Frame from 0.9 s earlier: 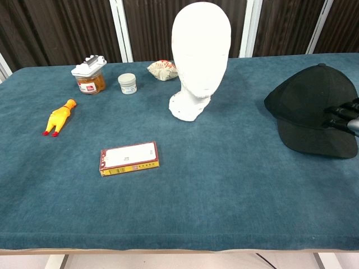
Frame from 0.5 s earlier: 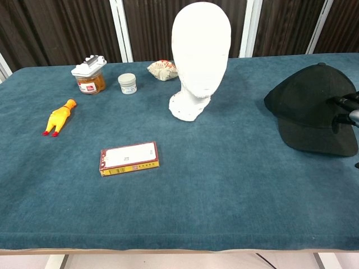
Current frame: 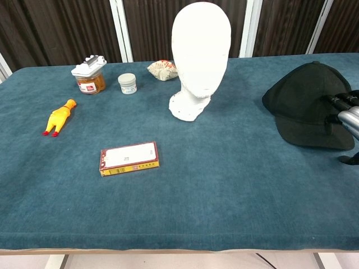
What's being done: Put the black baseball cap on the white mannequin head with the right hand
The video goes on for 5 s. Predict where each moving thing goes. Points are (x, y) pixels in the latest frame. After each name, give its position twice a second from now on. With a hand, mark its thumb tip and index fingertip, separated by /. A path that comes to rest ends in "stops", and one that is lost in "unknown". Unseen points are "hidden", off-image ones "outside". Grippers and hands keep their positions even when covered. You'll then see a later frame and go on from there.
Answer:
black baseball cap: (311, 105) (305, 101) (303, 86) (308, 72) (319, 59) hidden hidden (206, 4) (204, 19) (205, 36) (205, 36)
right five-fingered robot hand: (339, 159)/(329, 133) (322, 143)/(316, 127) (327, 108)/(326, 99) (334, 90)/(335, 77) outside outside outside outside (221, 30)/(203, 10) (259, 71)/(232, 18) (335, 77)/(358, 34)

